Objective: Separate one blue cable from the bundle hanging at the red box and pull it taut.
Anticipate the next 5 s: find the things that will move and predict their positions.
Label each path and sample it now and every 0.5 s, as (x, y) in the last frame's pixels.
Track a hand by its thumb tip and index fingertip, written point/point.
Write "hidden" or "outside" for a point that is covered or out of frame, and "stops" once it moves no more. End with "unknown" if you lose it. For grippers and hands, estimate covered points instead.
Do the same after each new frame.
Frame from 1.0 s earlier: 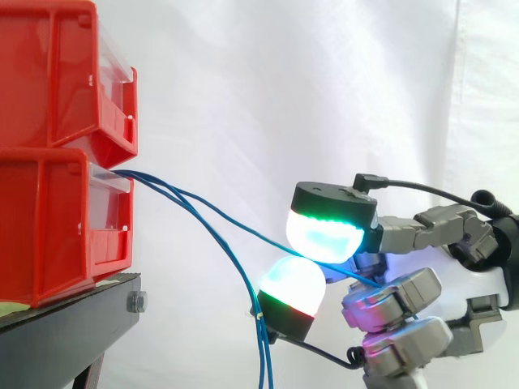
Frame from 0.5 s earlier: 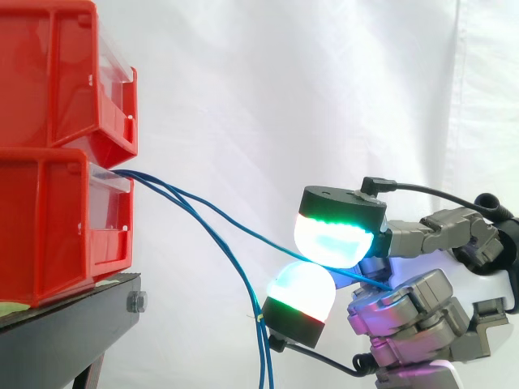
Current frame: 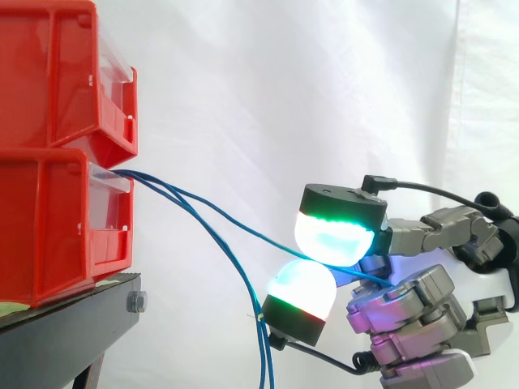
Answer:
blue cable: (310, 259) (326, 217) (341, 175) (345, 167) stops
five-fingered robot hand: (324, 251)/(306, 271) (355, 213)/(336, 232) (385, 174)/(365, 193) (392, 166)/(371, 185) stops

